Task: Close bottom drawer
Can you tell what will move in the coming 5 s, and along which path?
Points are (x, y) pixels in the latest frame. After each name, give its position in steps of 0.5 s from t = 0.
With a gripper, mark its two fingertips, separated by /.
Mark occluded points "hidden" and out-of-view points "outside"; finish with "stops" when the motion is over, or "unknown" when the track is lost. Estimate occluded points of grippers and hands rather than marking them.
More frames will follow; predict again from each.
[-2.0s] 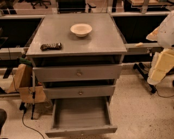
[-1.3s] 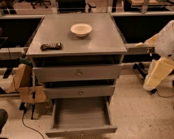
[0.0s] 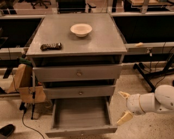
robot gripper with yellow fingers: (119, 92)/(117, 124) (119, 95)/(116, 127) (121, 102)/(114, 132) (123, 113)/(114, 137) (120, 123)/(112, 138) (115, 133)/(110, 138) (108, 137)/(107, 138) (106, 136)/(106, 138) (104, 133)/(104, 135) (103, 131)/(103, 133) (101, 129)/(102, 131)

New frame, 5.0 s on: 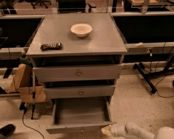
gray wooden drawer with knob: (81, 115) (81, 113) (81, 111) (81, 110) (81, 109) (81, 109) (81, 108) (81, 107) (81, 106) stops
robot gripper with yellow fingers: (101, 129)/(102, 131) (102, 124)/(98, 134) (103, 122)/(98, 134) (102, 120)/(97, 130) (97, 118)/(96, 121) (95, 117)/(95, 119) (94, 115)/(95, 117) (94, 115)/(94, 118) (94, 113)/(92, 120) (95, 111)/(93, 124) (96, 110)/(94, 124)

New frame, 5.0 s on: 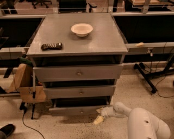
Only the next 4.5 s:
robot gripper with yellow fingers: (96, 110)/(94, 124) (96, 110)/(95, 117) (95, 109)/(96, 111) (96, 109)/(97, 110) (96, 109)/(97, 110) (97, 109)/(98, 111) (98, 109)/(99, 111) (101, 107)/(97, 115) (102, 105)/(97, 116) (103, 104)/(97, 117)

